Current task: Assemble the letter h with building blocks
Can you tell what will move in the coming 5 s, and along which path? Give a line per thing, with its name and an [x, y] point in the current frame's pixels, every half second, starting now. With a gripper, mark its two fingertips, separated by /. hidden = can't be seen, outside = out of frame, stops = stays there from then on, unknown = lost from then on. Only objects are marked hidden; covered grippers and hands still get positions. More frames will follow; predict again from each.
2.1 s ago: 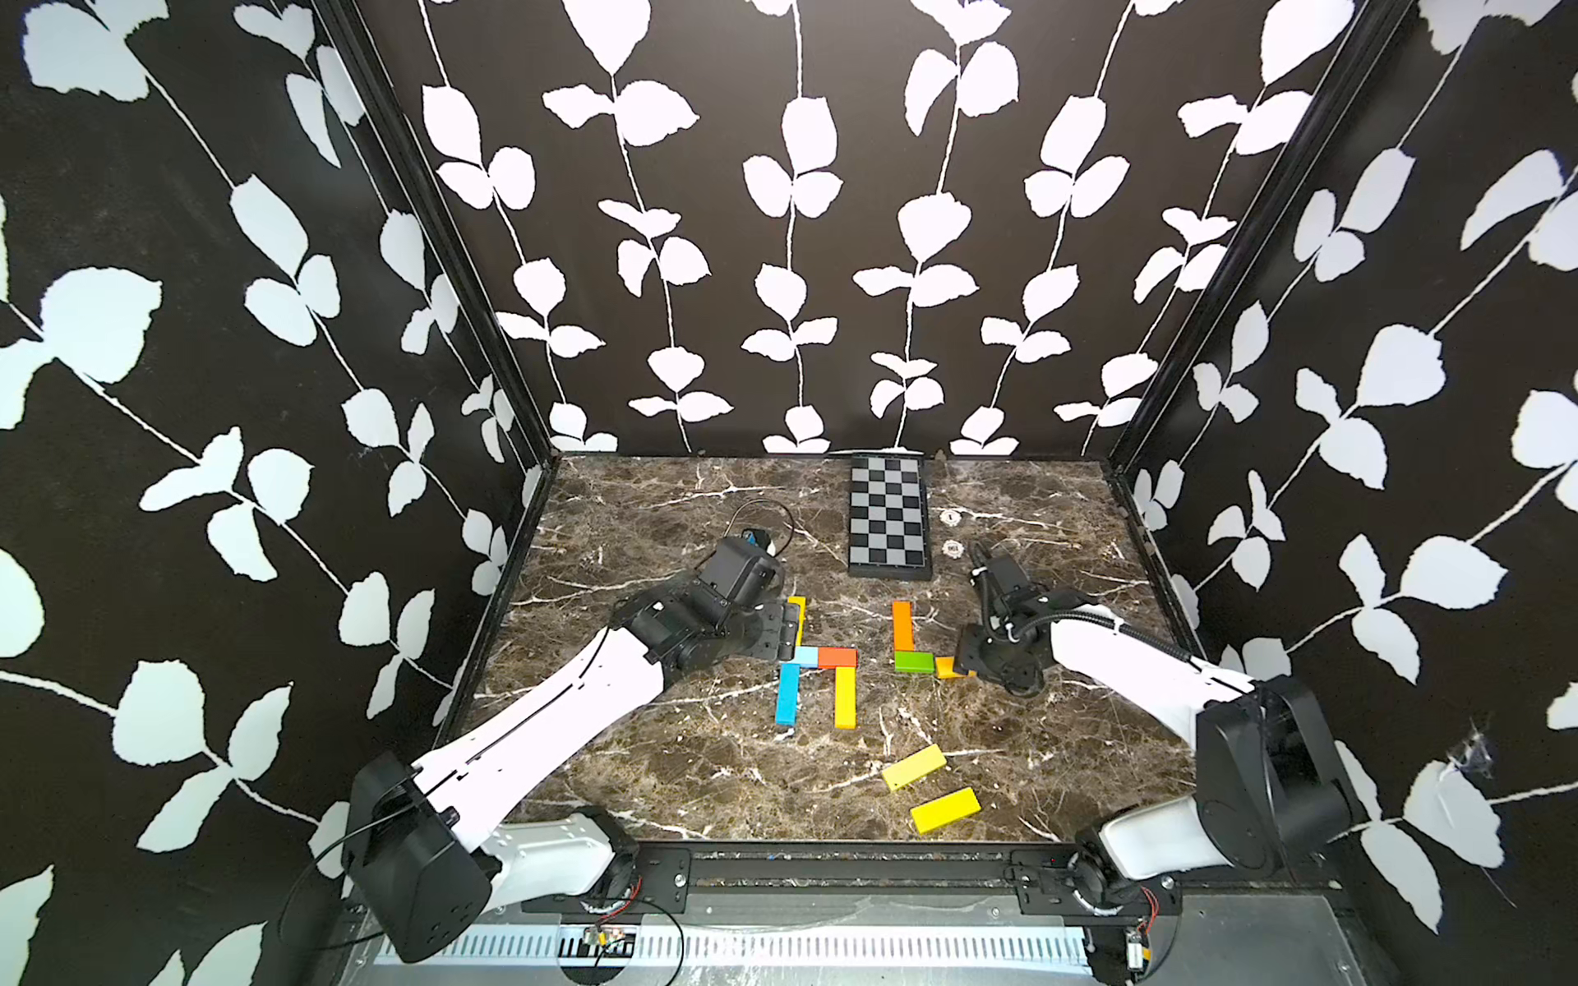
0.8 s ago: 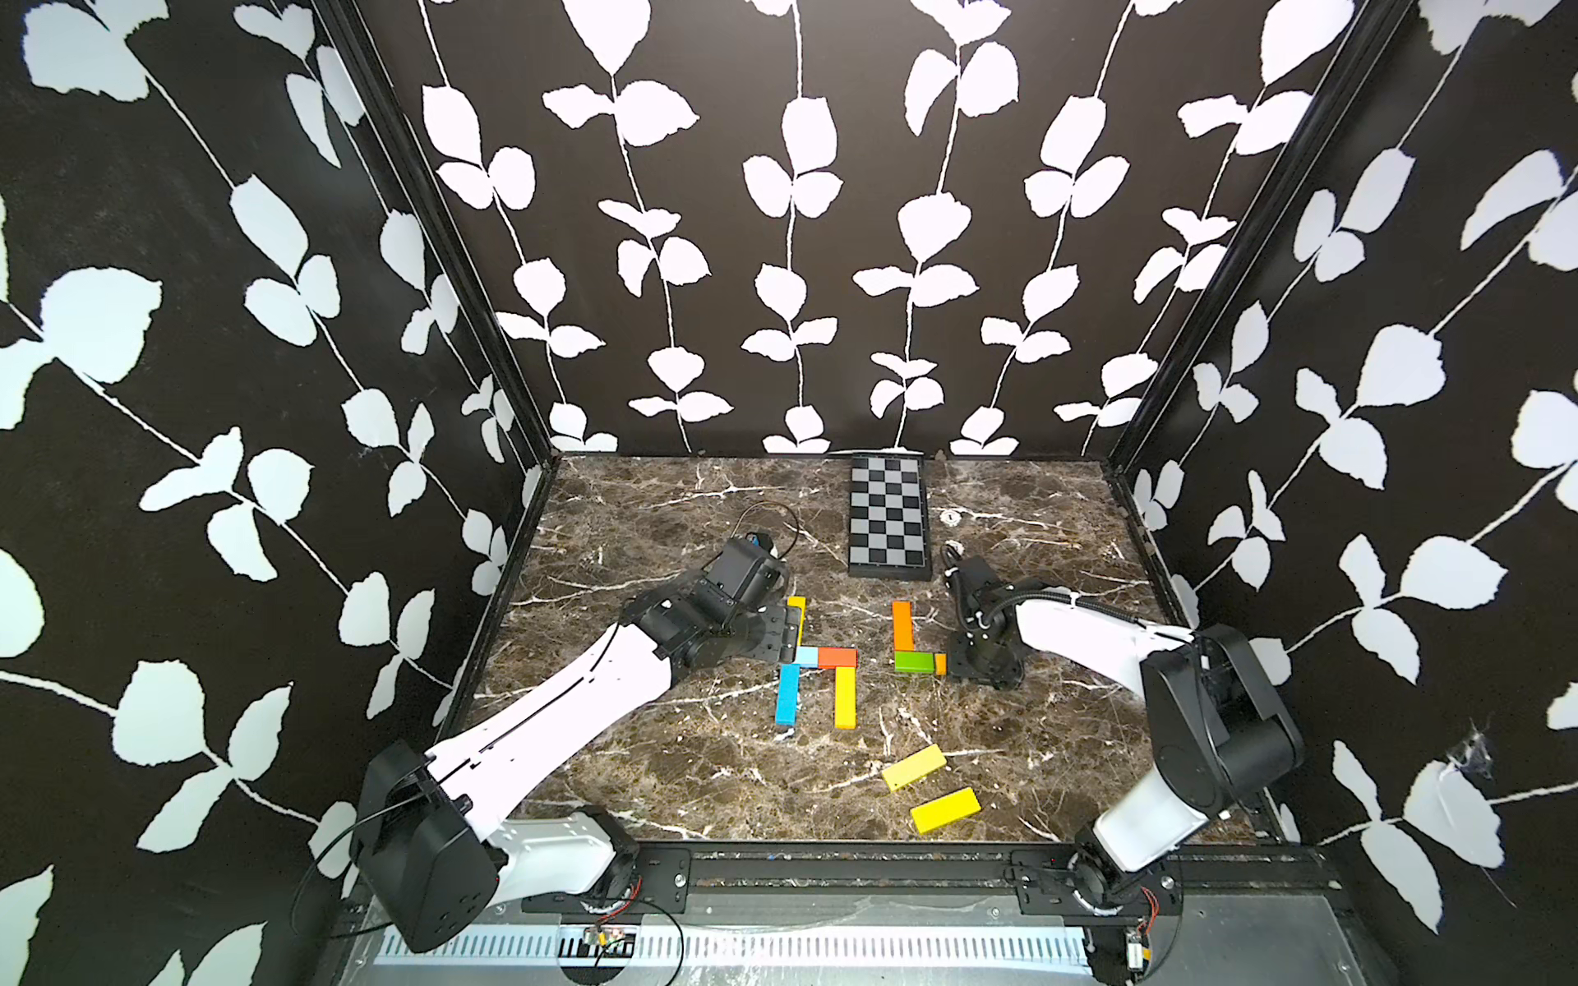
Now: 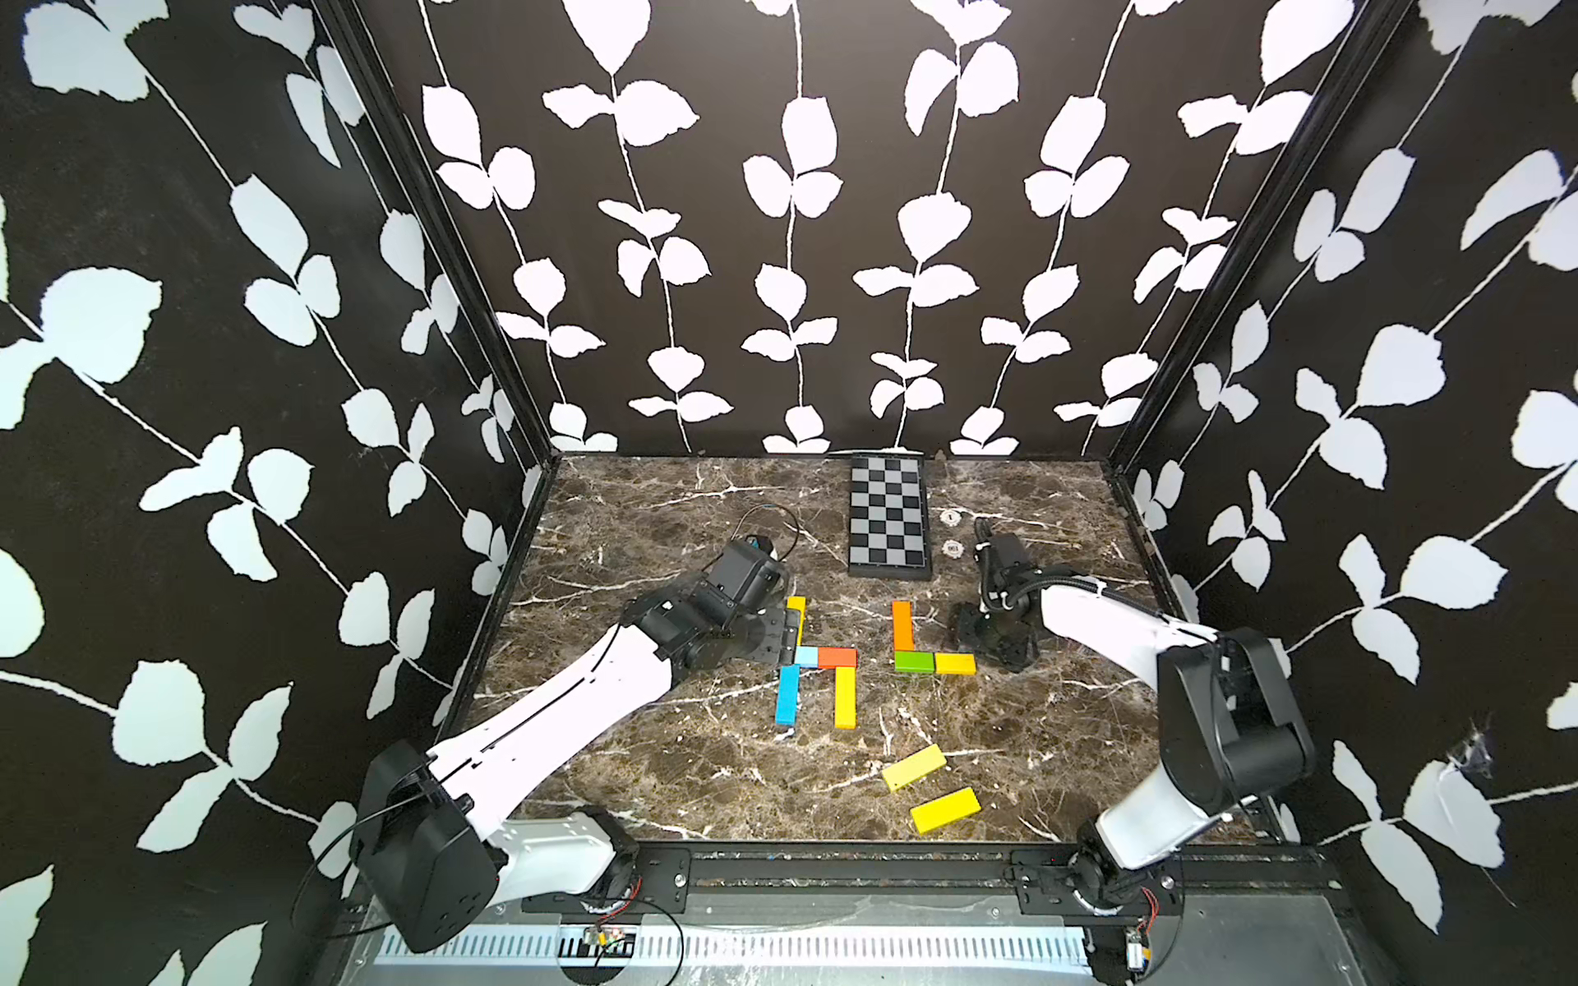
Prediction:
long pale yellow block: [912, 767] [912, 767] [912, 767] [912, 767] [912, 767] [912, 767] [911, 765] [901, 742] stops
robot's left gripper: [743, 624]/[795, 633] [742, 625]/[794, 634] [742, 625]/[794, 634] [749, 632]/[799, 642] [833, 676]/[870, 716] [900, 730]/[923, 779] [913, 748]/[928, 779] [892, 713]/[904, 723] [897, 710]/[929, 723] [807, 587]/[852, 592] [758, 621]/[801, 624]
robot's right gripper: [939, 643]/[978, 660] [928, 642]/[965, 660] [928, 641]/[963, 659] [934, 636]/[972, 657] [990, 661]/[1033, 684] [1021, 699]/[1067, 726] [1027, 704]/[1071, 730] [1032, 701]/[1075, 726] [1028, 698]/[1072, 722] [945, 715]/[994, 730] [892, 722]/[929, 731]

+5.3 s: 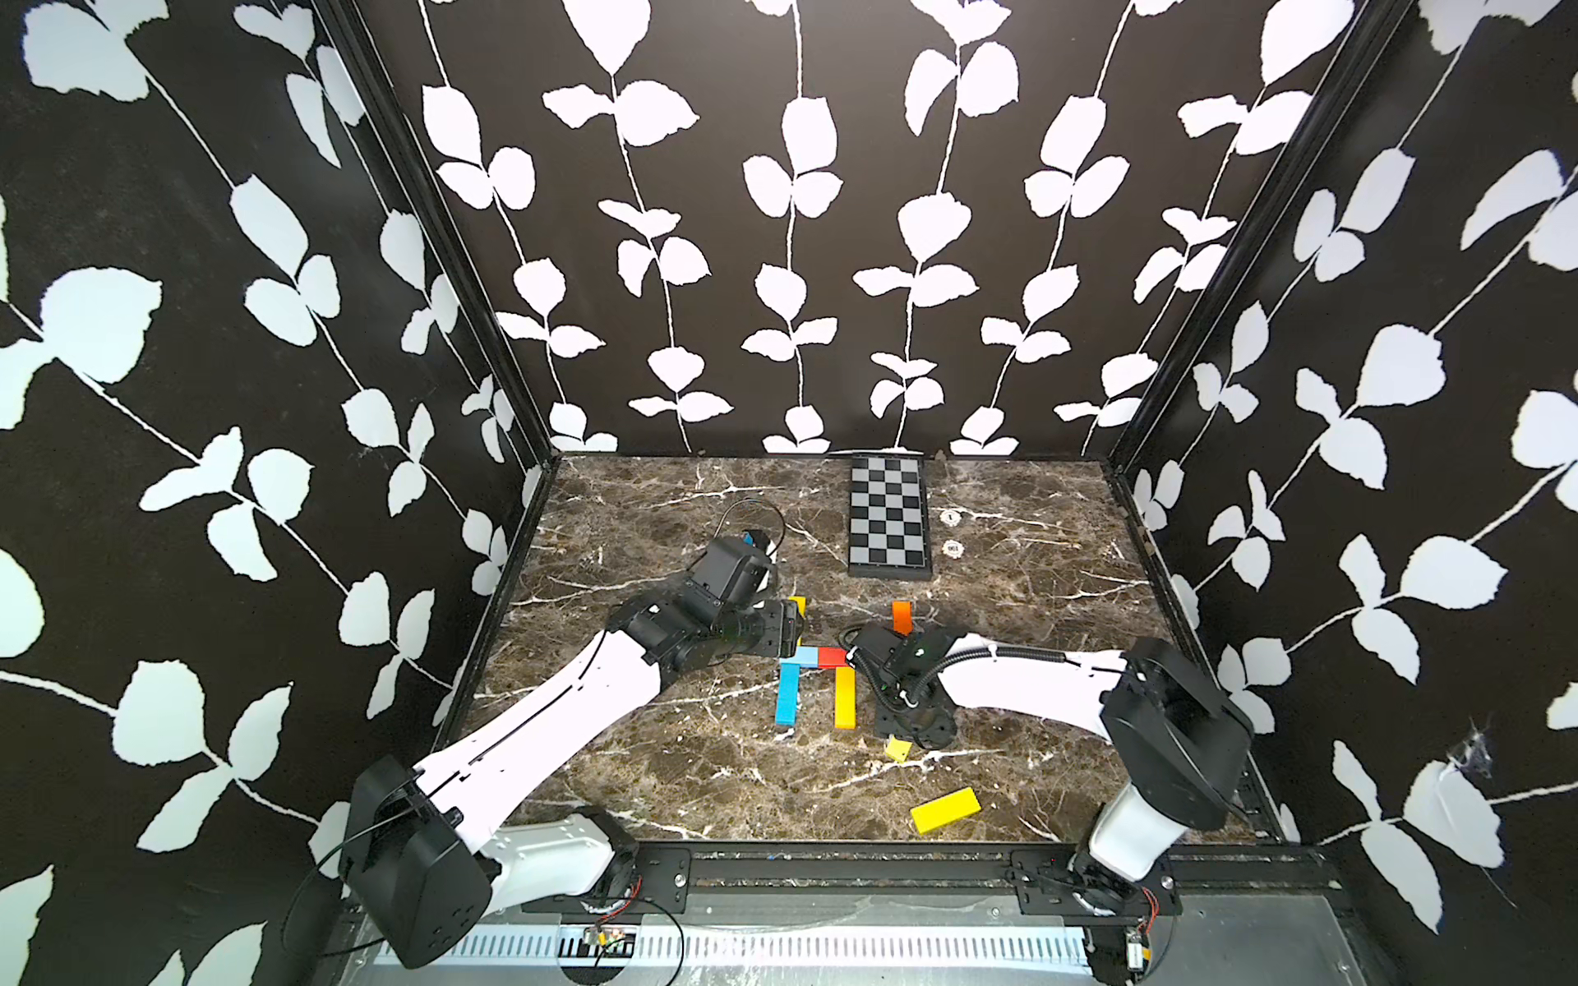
long pale yellow block: [905, 732] [905, 720] [910, 715] [912, 717] [910, 711] stops
robot's right gripper: [884, 729]/[917, 737] [890, 721]/[905, 722] [896, 715]/[910, 716] [895, 715]/[917, 717] [894, 709]/[911, 711] [894, 705]/[909, 706] [894, 704]/[909, 706] [893, 702]/[908, 704] [887, 698]/[912, 700] [886, 681]/[932, 686] [932, 780]/[989, 794]

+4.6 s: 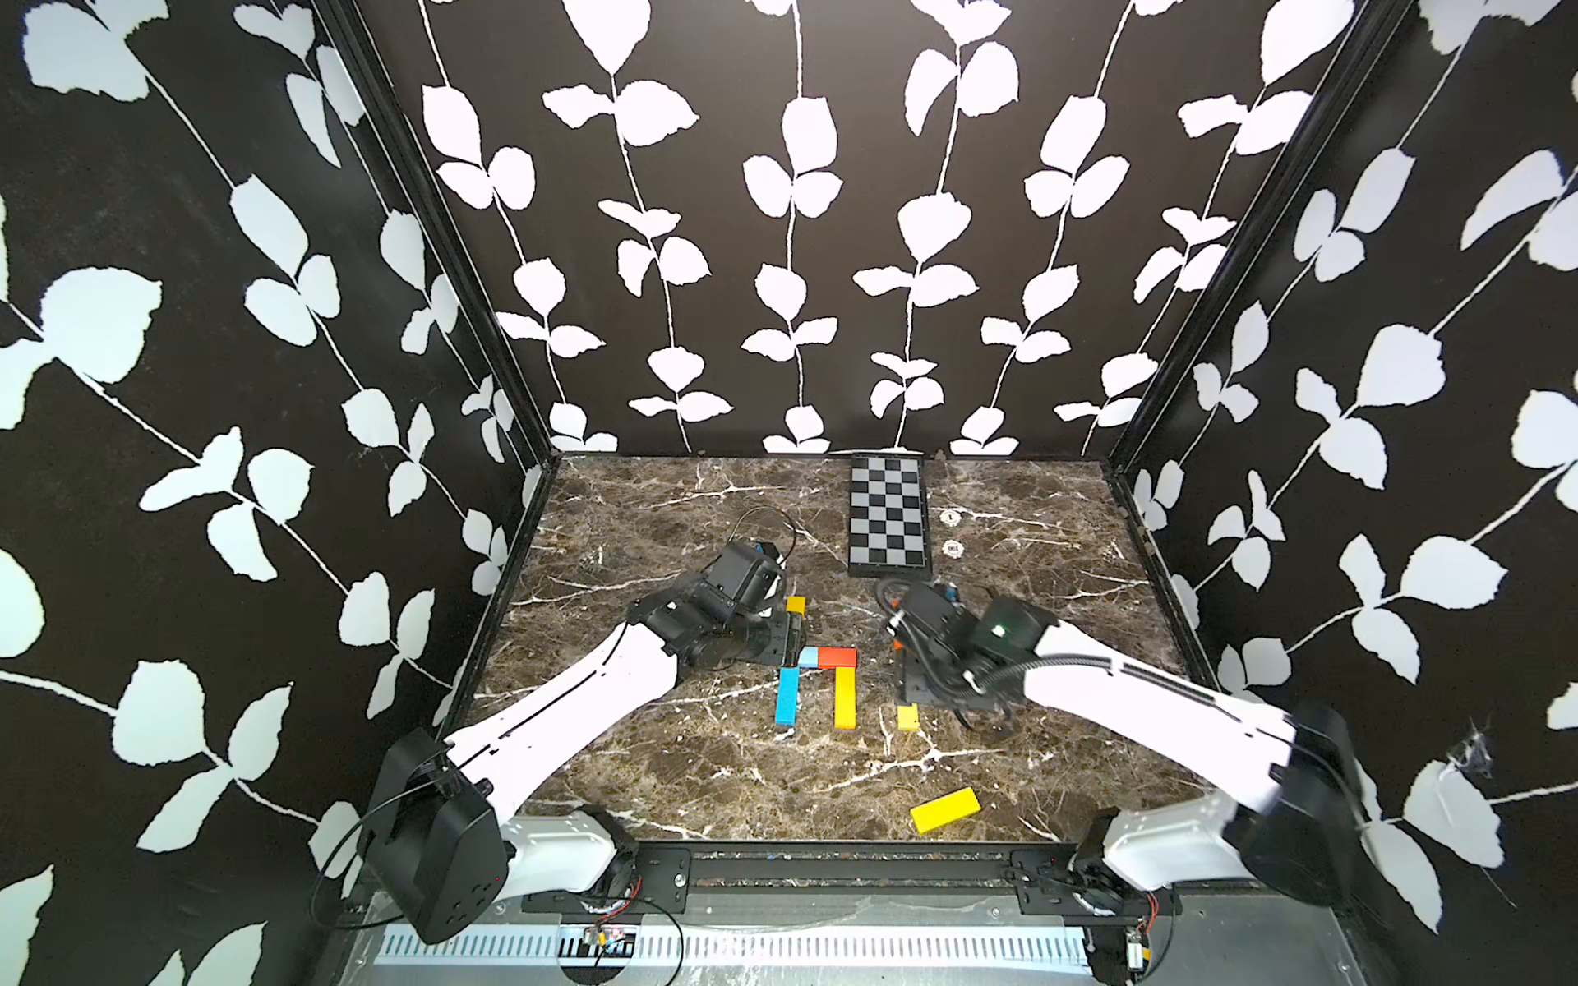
long bright yellow block: [944, 809] [944, 809] [944, 809] [949, 816] [958, 759] [962, 716] [956, 712] [958, 709] [966, 708] stops
robot's right gripper: [899, 687]/[948, 695] [927, 785]/[984, 802] [923, 800]/[974, 821] [936, 803]/[951, 811] [963, 739]/[979, 744] [937, 707]/[978, 710] [934, 719]/[973, 724] [947, 714]/[962, 715] stops

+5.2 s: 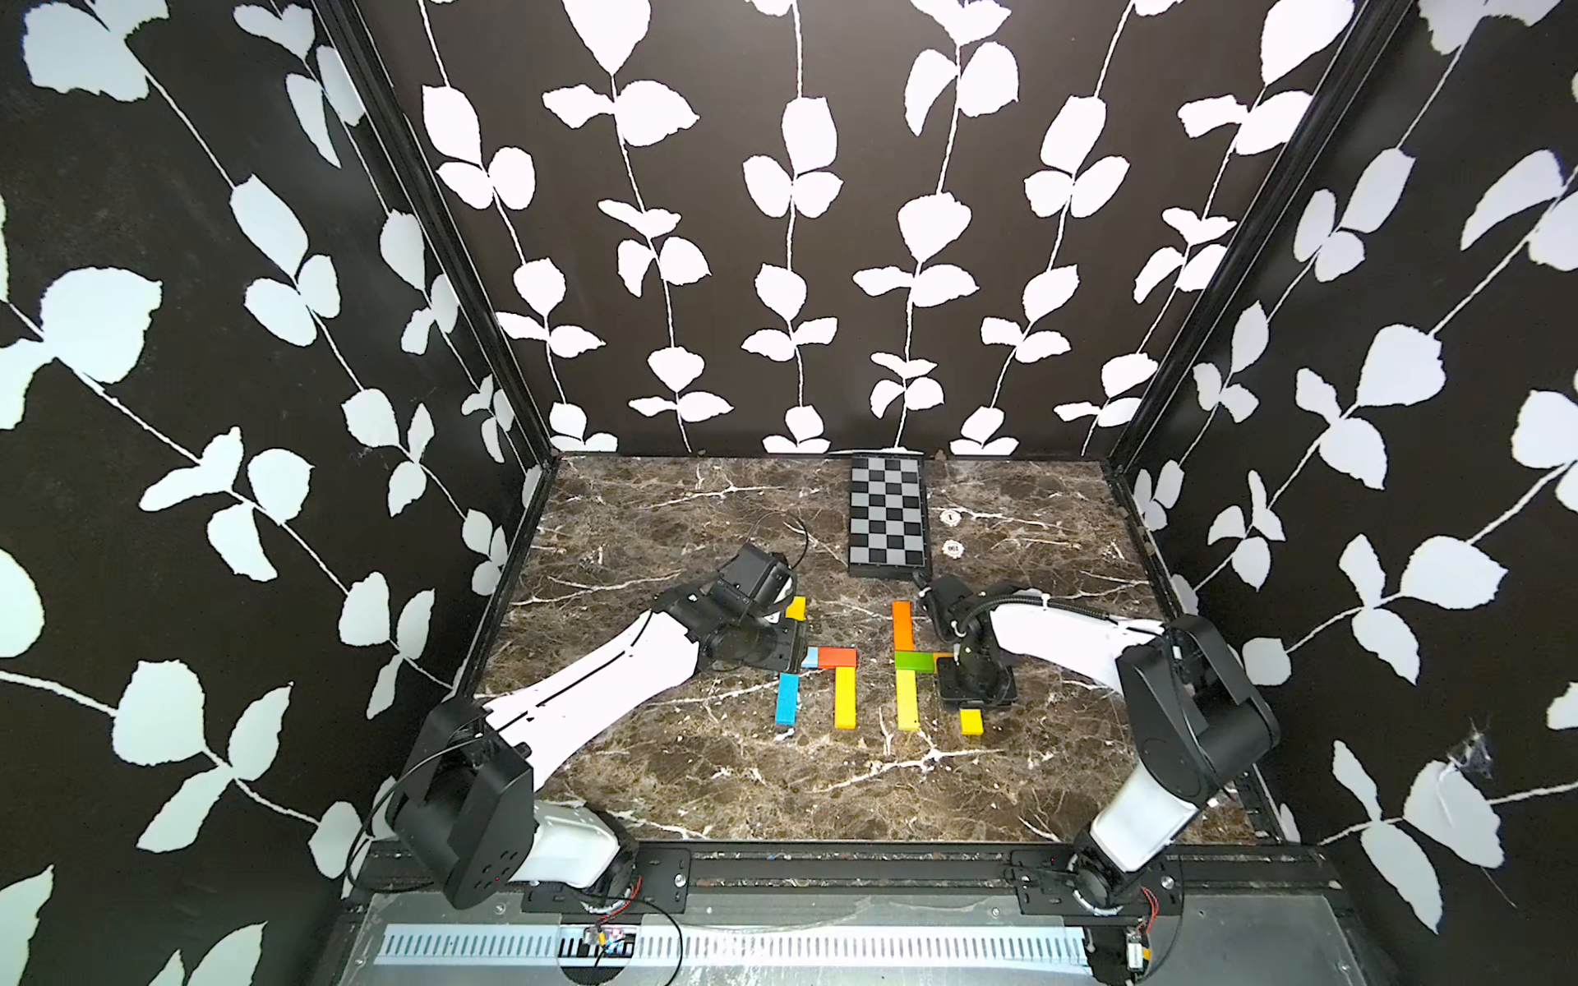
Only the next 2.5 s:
robot's left gripper: [768, 646]/[806, 652] [763, 633]/[803, 641] [648, 519]/[718, 530] [576, 610]/[636, 607] [599, 594]/[659, 593] [603, 585]/[662, 584]
robot's right gripper: [948, 709]/[977, 711] [933, 661]/[985, 668] [1036, 627]/[1102, 647] [1106, 654]/[1171, 686] [1032, 588]/[1089, 600] [1023, 589]/[1079, 596]

